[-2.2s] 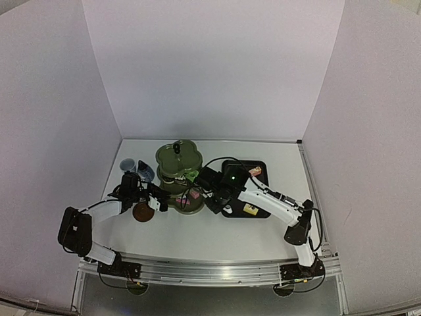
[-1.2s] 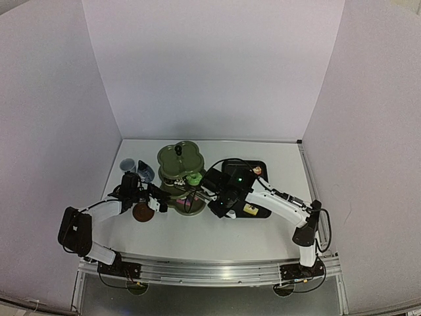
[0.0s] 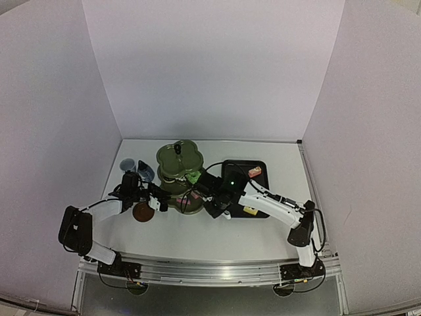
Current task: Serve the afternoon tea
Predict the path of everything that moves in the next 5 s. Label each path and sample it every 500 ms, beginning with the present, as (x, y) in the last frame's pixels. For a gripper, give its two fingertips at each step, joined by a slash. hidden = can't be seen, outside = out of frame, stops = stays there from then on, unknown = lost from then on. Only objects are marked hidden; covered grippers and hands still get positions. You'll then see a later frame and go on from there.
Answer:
metal tongs: (187, 188) (187, 190) (186, 192) (186, 194) (186, 195) (189, 192) (192, 188) (193, 187) stops
white star-shaped pastry: (178, 178) (176, 181) (174, 183) (172, 185) (171, 186) (173, 184) (176, 181) (176, 180) (176, 178) stops
left gripper: (171, 193)/(170, 198) (171, 193)/(170, 198) (171, 193)/(170, 198) (171, 193)/(170, 198) (171, 193)/(170, 198) (171, 193)/(171, 198) (172, 191)/(171, 198) (171, 186)/(172, 198) (175, 182)/(177, 198) (184, 181)/(188, 197) (184, 181)/(188, 197)

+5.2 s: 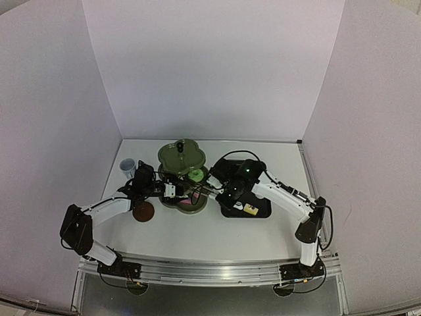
metal tongs: (198, 187) (202, 187) (205, 187) (233, 175) (254, 175) (262, 183) (263, 194) (263, 197) (260, 194) (257, 190) (255, 187)
white cream cupcake: (261, 192) (261, 192) (261, 192) hidden (261, 192) (261, 192) (261, 192) (259, 191) (257, 188) (255, 184) (253, 180)
left gripper: (184, 181)/(189, 197) (184, 180)/(190, 197) (184, 180)/(189, 197) (179, 178)/(183, 196) (170, 183)/(175, 199) (165, 186)/(172, 202) stops
right gripper: (204, 192)/(207, 186) (207, 192)/(210, 186) (210, 192)/(213, 186) (235, 180)/(239, 176) (254, 180)/(259, 178) (262, 188)/(267, 186) (263, 198)/(268, 196) (262, 201)/(267, 199) (259, 199)/(265, 197) (257, 195)/(262, 193) (255, 191)/(260, 189)

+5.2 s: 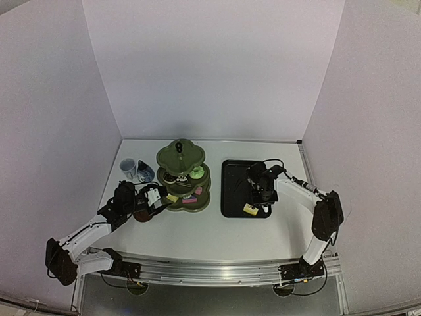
metal tongs: (255, 186) (253, 184) (253, 183) (253, 174) (230, 151) (212, 157) (226, 148) (241, 139) (256, 187) (260, 200) (265, 207)
white cream cupcake: (252, 179) (251, 176) (249, 175) (245, 165) (215, 138) (191, 144) (189, 146) (187, 148) stops
left gripper: (166, 188)/(172, 203) (166, 189)/(172, 204) (166, 189)/(172, 204) (165, 187)/(170, 202) (149, 179)/(159, 195) (139, 176)/(153, 194) stops
right gripper: (255, 190)/(259, 188) (253, 189)/(258, 187) (253, 188)/(258, 186) (254, 180)/(259, 178) (235, 160)/(239, 157) (220, 165)/(223, 161) (231, 157)/(235, 153) (243, 147)/(248, 145) (258, 193)/(263, 188) (264, 205)/(268, 199) (271, 210)/(273, 204)

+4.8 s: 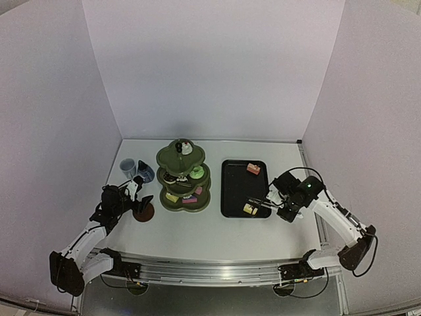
metal tongs: (263, 204) (270, 212) (268, 214) (264, 214) (258, 207) (252, 201) (250, 200) (250, 199) (250, 199) (248, 199) (246, 197)
yellow cake slice: (251, 209) (251, 209) (251, 209) (248, 207) (243, 199) (239, 192) (238, 189) (238, 188) stops
right gripper: (268, 207)/(270, 201) (276, 215)/(277, 209) (274, 217)/(276, 211) (268, 216)/(270, 210) (262, 210)/(265, 204) (256, 205)/(260, 199) (253, 205)/(258, 200) (253, 206)/(258, 201) (253, 206)/(258, 201) (251, 205)/(255, 201) (249, 204)/(254, 200)

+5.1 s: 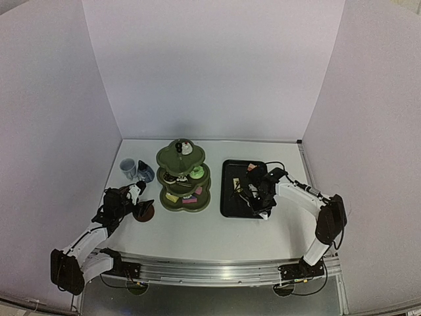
metal tongs: (246, 196) (243, 192) (244, 186) (221, 174) (195, 164) (181, 166) (186, 168) (188, 167) (189, 164) (197, 159) (239, 151)
yellow cake slice: (237, 185) (234, 181) (235, 173) (207, 158) (175, 146) (159, 149) (164, 153) (167, 155) stops
right gripper: (249, 203)/(253, 199) (246, 198)/(251, 194) (247, 192)/(251, 189) (227, 182)/(231, 178) (204, 173)/(207, 168) (192, 175)/(195, 170) (195, 176)/(198, 172) (196, 176)/(200, 170) (198, 174)/(202, 167) (205, 170)/(210, 164) (245, 163)/(251, 159)

